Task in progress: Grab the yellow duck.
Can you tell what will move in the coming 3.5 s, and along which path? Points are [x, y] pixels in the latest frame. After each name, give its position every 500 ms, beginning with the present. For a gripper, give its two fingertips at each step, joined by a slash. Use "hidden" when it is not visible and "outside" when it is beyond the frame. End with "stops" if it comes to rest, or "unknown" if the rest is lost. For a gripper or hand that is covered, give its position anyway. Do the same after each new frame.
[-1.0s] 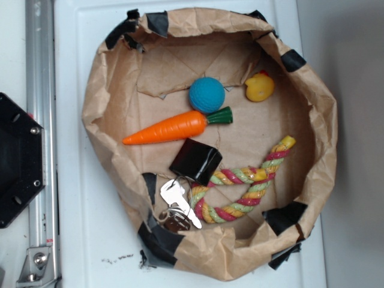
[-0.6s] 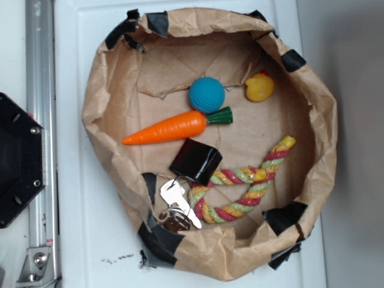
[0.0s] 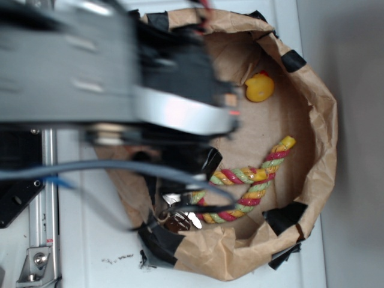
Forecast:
orange toy carrot: hidden [179, 127] [179, 127] [178, 128] [179, 125] [176, 125] [171, 126] [167, 127]
blue dimpled ball: hidden hidden hidden [209, 96] [217, 100] hidden hidden hidden
robot's right gripper: [188, 79]/[194, 152] [238, 78]/[243, 134] [257, 60]/[263, 113] [260, 60]/[267, 112] [267, 52]/[275, 103] [271, 57]/[276, 90] [266, 65]/[270, 97] [201, 101]/[206, 139]

